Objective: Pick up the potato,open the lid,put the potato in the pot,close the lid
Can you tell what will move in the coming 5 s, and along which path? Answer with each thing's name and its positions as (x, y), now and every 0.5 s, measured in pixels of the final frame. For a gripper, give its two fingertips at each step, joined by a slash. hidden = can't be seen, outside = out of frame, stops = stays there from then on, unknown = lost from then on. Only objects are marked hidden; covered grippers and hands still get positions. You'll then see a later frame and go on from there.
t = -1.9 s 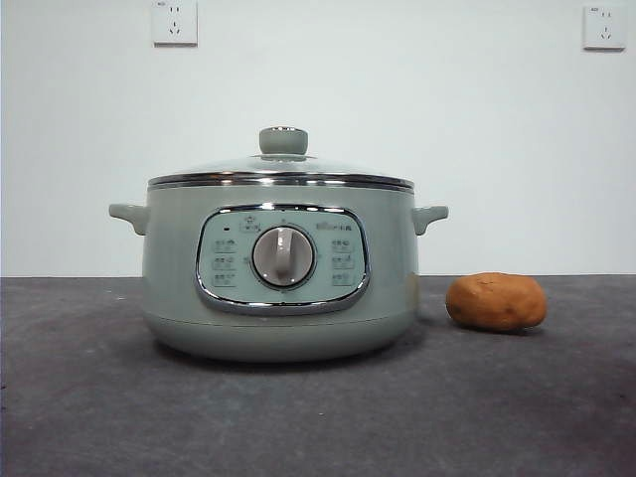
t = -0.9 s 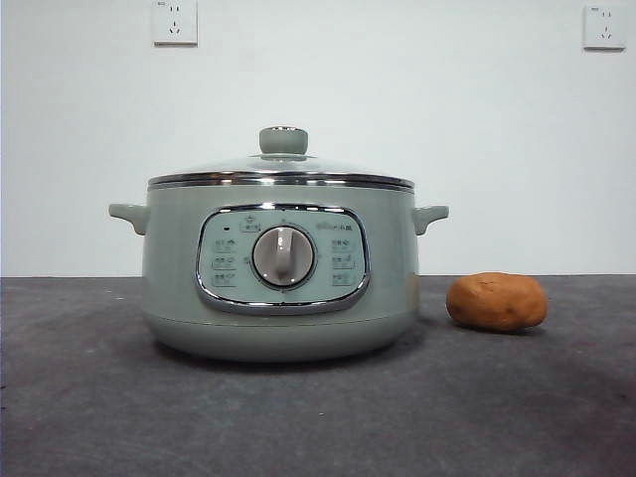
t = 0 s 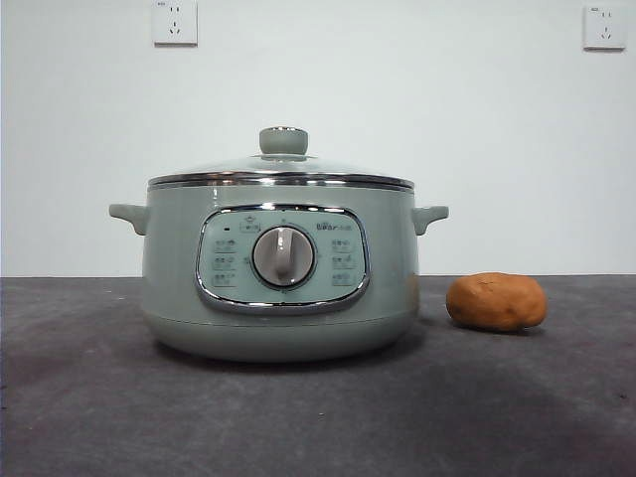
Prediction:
orange-brown potato: (496, 302) (496, 302) (496, 302) (496, 302) (496, 302) (496, 302) (502, 302) (538, 251) (605, 117) (625, 78) (614, 75)
left gripper: outside (49, 66)/(0, 137) (77, 110)/(11, 180) (85, 78)/(18, 153) (89, 75)/(20, 152) (90, 85)/(21, 162) (100, 74)/(34, 150) (163, 65)/(100, 128) (282, 105)/(219, 135) (315, 142)/(257, 155) (305, 133)/(265, 139)
right gripper: outside outside (587, 123)/(634, 151) (548, 157)/(626, 183) (513, 223)/(580, 229) (487, 292)/(536, 278) (480, 312)/(527, 298) (505, 249)/(558, 244) (569, 112)/(632, 119) (589, 70)/(634, 80) (576, 67)/(633, 76)

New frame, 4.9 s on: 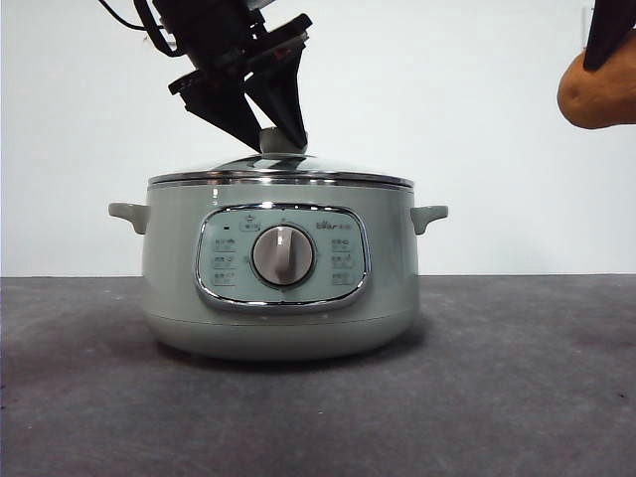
orange-brown potato: (625, 78) (569, 67) (361, 82) (279, 157) hidden hidden hidden hidden hidden hidden hidden
glass pot lid with green knob: (281, 166) (287, 109) (177, 135) (106, 138) (95, 137) (131, 137) (207, 135) (263, 144) (278, 162) (283, 166) (283, 166)
left gripper: (303, 147)/(264, 154) (308, 79)/(263, 81) (204, 109)/(165, 107) (133, 114)/(93, 111) (118, 112)/(78, 109) (155, 109)/(116, 108) (234, 106)/(194, 103) (290, 119)/(248, 118) (301, 142)/(260, 145) (304, 148)/(267, 153) (304, 144)/(265, 150)
right gripper: (589, 70)/(634, 80) (522, 56)/(618, 65) (322, 66)/(407, 86) (243, 179)/(316, 191) (234, 229)/(323, 239) (268, 148)/(374, 162) (330, 45)/(424, 61) outside outside outside outside

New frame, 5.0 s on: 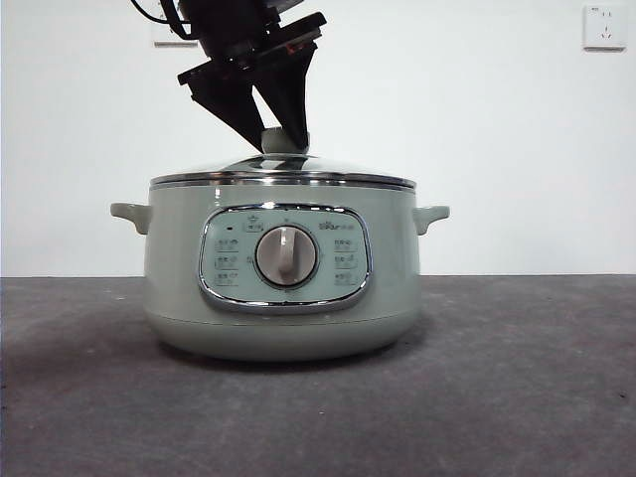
left gripper: (304, 148)/(267, 153) (293, 51)/(223, 81) outside outside outside outside outside outside outside outside outside

